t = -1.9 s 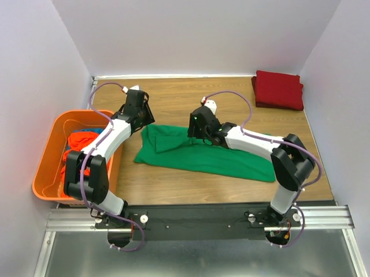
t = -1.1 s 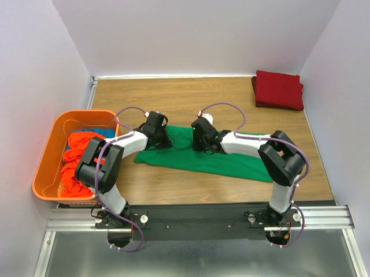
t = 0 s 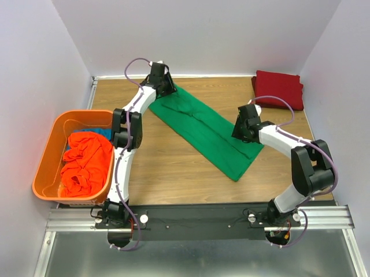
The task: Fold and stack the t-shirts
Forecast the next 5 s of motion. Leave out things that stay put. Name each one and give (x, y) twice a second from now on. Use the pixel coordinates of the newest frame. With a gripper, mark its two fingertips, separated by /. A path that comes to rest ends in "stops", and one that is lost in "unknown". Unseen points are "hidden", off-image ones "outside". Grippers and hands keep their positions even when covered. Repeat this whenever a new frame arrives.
green t-shirt: (205, 130) (198, 134) (184, 141) (185, 141) (187, 140) (188, 139) (190, 136) stops
robot's left gripper: (171, 92)/(176, 90) (169, 78)/(175, 76) (166, 90)/(168, 90) (170, 111)/(170, 111) (169, 122)/(169, 122) (172, 122)/(172, 122) (179, 124)/(179, 124) (179, 127)/(179, 127) (178, 130)/(178, 130) (171, 140)/(171, 140) (168, 167)/(171, 166)
robot's right gripper: (234, 135)/(240, 137) (219, 153)/(226, 155) (191, 154)/(198, 154) (189, 93)/(192, 94) (179, 103)/(182, 104) (196, 101)/(198, 103) (197, 101)/(200, 103) (199, 108)/(202, 111) (199, 110)/(201, 112) (202, 106)/(204, 109) (206, 155)/(210, 156)

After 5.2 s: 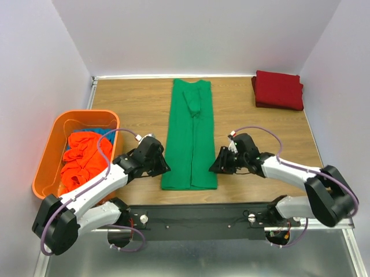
green t-shirt: (190, 136) (190, 136) (190, 136) (191, 136) (194, 137) (194, 136) (195, 133) (194, 122) (194, 116) (194, 113) (194, 111)
robot's left gripper: (166, 171)/(169, 169) (163, 183)/(169, 181) (162, 185)/(167, 183) (166, 180)/(171, 179) (165, 186)/(171, 184) (170, 187)/(172, 187) (179, 173)/(179, 173) (181, 135)/(181, 135) (178, 122)/(178, 122) (177, 110)/(177, 110) (172, 112)/(172, 112)
robot's right gripper: (210, 169)/(214, 171) (216, 182)/(220, 183) (213, 184)/(217, 185) (216, 185)/(216, 185) (222, 185)/(222, 185) (222, 185)/(222, 185) (215, 172)/(215, 172) (208, 136)/(208, 136) (207, 124)/(207, 124) (211, 113)/(211, 113) (210, 110)/(210, 110)

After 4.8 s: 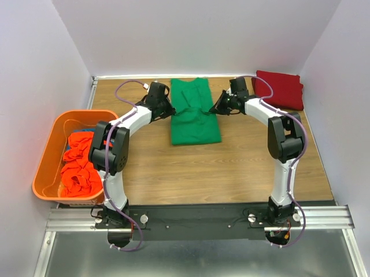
green t-shirt: (194, 112) (194, 110) (193, 109) (193, 109) (193, 109) (195, 107) (195, 123) (195, 134) stops
robot's left gripper: (174, 111)/(174, 111) (172, 109)/(172, 109) (172, 108)/(172, 108) (168, 100)/(170, 99) (187, 117)/(187, 117) (185, 130)/(185, 130) (186, 147)/(186, 147) (184, 155)/(184, 155) (181, 162)/(181, 162) (181, 167)/(181, 167) (173, 167)/(177, 166)
robot's right gripper: (210, 111)/(210, 111) (212, 111)/(212, 111) (214, 108)/(214, 109) (211, 102)/(218, 107) (189, 109)/(192, 110) (192, 110)/(194, 112) (194, 127)/(196, 128) (194, 136)/(197, 137) (205, 151)/(209, 152) (212, 162)/(216, 164) (221, 163)/(226, 165)

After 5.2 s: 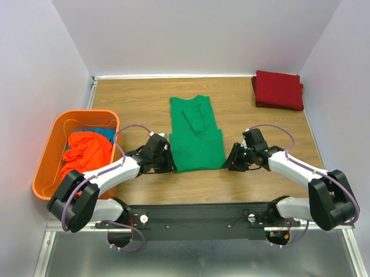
green t-shirt: (196, 134) (196, 134) (196, 134) (196, 134) (196, 134) (196, 135) (198, 138) (198, 131) (197, 124) (197, 113) (197, 112)
robot's left gripper: (172, 170)/(176, 169) (174, 173)/(177, 173) (174, 174)/(177, 173) (174, 173)/(178, 172) (176, 171)/(179, 170) (177, 171)/(177, 171) (174, 174)/(174, 174) (175, 157)/(175, 157) (170, 123)/(170, 123) (176, 95)/(176, 95) (176, 98)/(176, 98)
robot's right gripper: (223, 166)/(228, 168) (226, 165)/(231, 167) (225, 164)/(228, 166) (226, 166)/(226, 166) (226, 166)/(226, 166) (226, 166)/(226, 166) (228, 173)/(228, 173) (227, 157)/(227, 157) (223, 119)/(223, 119) (221, 96)/(221, 96) (214, 96)/(214, 96)

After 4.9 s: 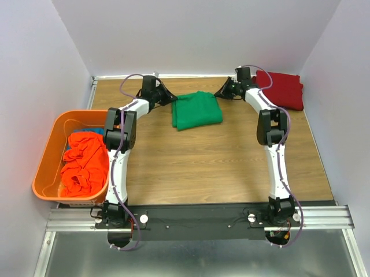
green t-shirt: (197, 110) (197, 124) (202, 140) (202, 146) (192, 141) (190, 139) (189, 138) (188, 136) (193, 138) (197, 139) (198, 139)
robot's left gripper: (176, 98)/(176, 98) (177, 116)/(177, 116) (181, 142)/(181, 142) (175, 131)/(175, 131) (167, 124)/(167, 124) (162, 114)/(166, 111) (161, 109)/(164, 107) (168, 120)/(171, 119) (192, 136)/(196, 135) (205, 139)/(208, 139) (206, 145)/(208, 144)
robot's right gripper: (214, 96)/(214, 96) (218, 113)/(218, 113) (230, 137)/(230, 137) (230, 122)/(230, 122) (223, 110)/(224, 110) (204, 130)/(206, 131) (190, 149)/(192, 149) (188, 145)/(190, 147) (203, 138)/(205, 140) (215, 128)/(219, 132) (215, 133)/(225, 138)

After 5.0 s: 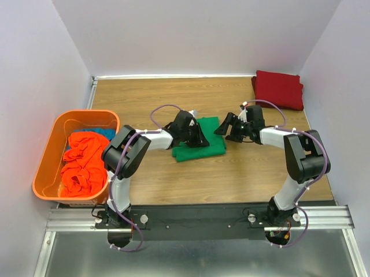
green t-shirt: (198, 139) (198, 140) (202, 135) (216, 118) (231, 105) (240, 95) (250, 86) (257, 78) (262, 74) (271, 78) (274, 86)
robot's left gripper: (206, 145)/(208, 144) (206, 145)/(208, 144) (204, 127)/(206, 127) (180, 112)/(182, 112) (168, 114)/(171, 113) (167, 117)/(169, 117) (165, 118)/(166, 118) stops
robot's right gripper: (215, 133)/(225, 138) (208, 135)/(213, 137) (216, 131)/(216, 131) (231, 107)/(231, 107) (247, 94)/(247, 94) (259, 72)/(259, 72) (263, 63)/(263, 63) (265, 63)/(265, 63) (274, 58)/(274, 58) (286, 68)/(290, 68) (278, 75)/(296, 76)

